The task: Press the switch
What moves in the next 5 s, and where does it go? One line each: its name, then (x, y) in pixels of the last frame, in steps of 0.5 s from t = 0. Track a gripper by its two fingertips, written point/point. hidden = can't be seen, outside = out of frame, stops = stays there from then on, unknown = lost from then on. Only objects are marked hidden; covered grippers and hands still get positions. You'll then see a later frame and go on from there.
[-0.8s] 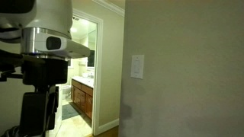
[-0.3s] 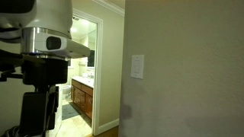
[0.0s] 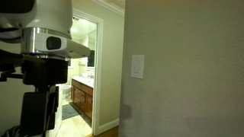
gripper: outside/(49, 130) (72, 129)/(68, 116) (105, 110)/(92, 105) (109, 109)/(95, 105) (113, 105)/(100, 101) (122, 93)/(112, 91) (128, 81)/(125, 81) (132, 76)/(131, 76) (136, 72)/(136, 72) (138, 72)/(138, 72) (138, 73)/(138, 72)

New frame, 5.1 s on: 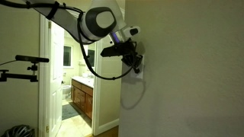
gripper: (138, 73)/(138, 73) (134, 74)/(133, 74) (134, 71)/(133, 71) (135, 71)/(134, 71) (136, 71)/(135, 71) (136, 71)/(135, 71) (136, 71)/(135, 71) (136, 71)/(135, 71) (128, 77)/(127, 77) (113, 85)/(109, 83) (104, 91)/(96, 87)

